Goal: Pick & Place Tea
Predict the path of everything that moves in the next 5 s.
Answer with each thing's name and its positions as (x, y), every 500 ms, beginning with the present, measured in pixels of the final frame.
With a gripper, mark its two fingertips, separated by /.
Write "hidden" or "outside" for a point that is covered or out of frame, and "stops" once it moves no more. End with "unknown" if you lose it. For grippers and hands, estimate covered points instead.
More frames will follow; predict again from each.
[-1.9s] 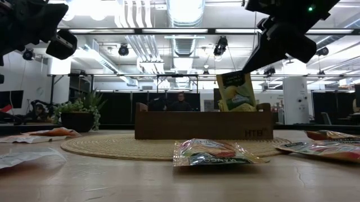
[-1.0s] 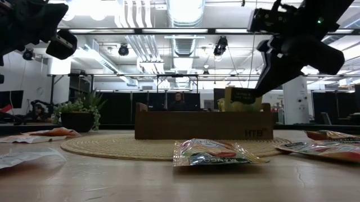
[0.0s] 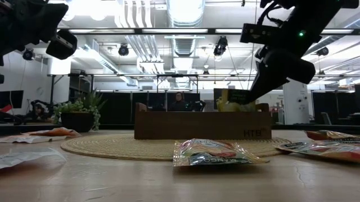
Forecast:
yellow lemon & lime tea packet: hidden hidden hidden hidden hidden hidden hidden hidden hidden (224, 109) (225, 92)
robot's right gripper: (249, 100)/(249, 100) (248, 98)/(247, 94) (239, 71)/(239, 65) (231, 84)/(235, 81) (222, 100)/(225, 102) (216, 114)/(219, 115) (212, 125)/(215, 127) (219, 133)/(221, 134) (223, 130)/(223, 130) (220, 110)/(220, 110) (220, 79)/(220, 79)

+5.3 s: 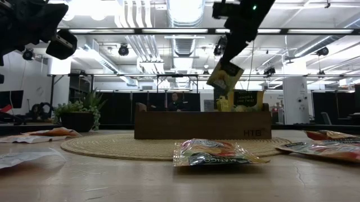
yellow lemon & lime tea packet: (225, 77) (233, 62) (243, 69) (247, 81) (245, 87) (241, 91) (238, 101) (237, 104) (237, 104) (238, 108) (240, 111)
robot's right gripper: (223, 65)/(223, 65) (231, 47)/(231, 47) (241, 54)/(241, 54) (242, 68)/(242, 68) (244, 76)/(244, 76) (240, 74)/(240, 74) (240, 72)/(239, 73) (241, 72)/(239, 72) (235, 77)/(235, 77) (238, 94)/(238, 94) (233, 81)/(233, 81)

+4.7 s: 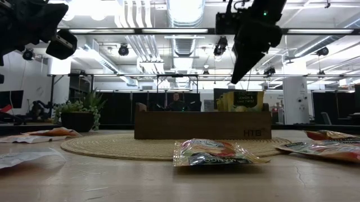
robot's right gripper: (234, 84)/(234, 84) (231, 80)/(231, 80) (229, 86)/(229, 86) (226, 96)/(226, 96) (230, 99)/(230, 99) (231, 103)/(234, 103) (231, 105)/(235, 106) (232, 113)/(236, 114) (230, 127)/(235, 128) (232, 134)/(236, 134) (239, 131)/(239, 131)

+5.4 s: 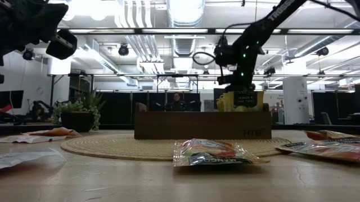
yellow lemon & lime tea packet: hidden hidden hidden (233, 64) (240, 70) (241, 75) (240, 80) (240, 85) (243, 91) (244, 95) (245, 97)
robot's right gripper: (236, 113)/(236, 113) (233, 92)/(233, 92) (234, 62)/(234, 62) (233, 52)/(233, 52) (242, 57)/(242, 57) (241, 63)/(241, 63) (242, 68)/(242, 68) (237, 70)/(237, 70) (240, 75)/(240, 74) (243, 81)/(243, 81) (244, 82)/(244, 82)

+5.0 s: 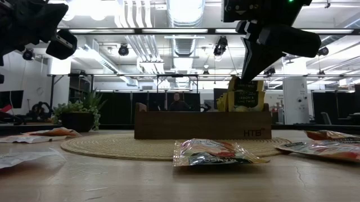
yellow lemon & lime tea packet: (245, 97) (244, 97) (244, 98) (244, 98) (244, 98) (245, 99) (245, 100) (244, 99) (243, 102) stops
robot's right gripper: (244, 82)/(244, 82) (244, 81)/(243, 79) (240, 77)/(237, 73) (224, 72)/(224, 69) (228, 78)/(228, 76) (234, 84)/(233, 82) (232, 77)/(231, 75) (243, 75)/(243, 74) (241, 80)/(241, 78) (247, 92)/(247, 90) (240, 96)/(239, 94)

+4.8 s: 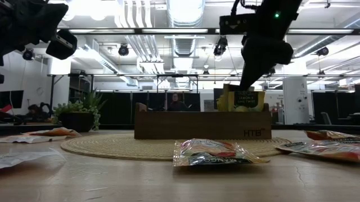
yellow lemon & lime tea packet: (240, 103) (244, 102) (244, 99) (246, 103) (247, 106) (248, 108) (248, 105) (249, 98) stops
robot's right gripper: (242, 90)/(242, 88) (243, 101)/(242, 99) (241, 97)/(241, 97) (246, 100)/(246, 100) (244, 112)/(244, 112) (245, 112)/(244, 111) (246, 101)/(245, 100) (243, 93)/(242, 92) (234, 93)/(234, 92) (235, 85)/(235, 85) (236, 81)/(235, 81)

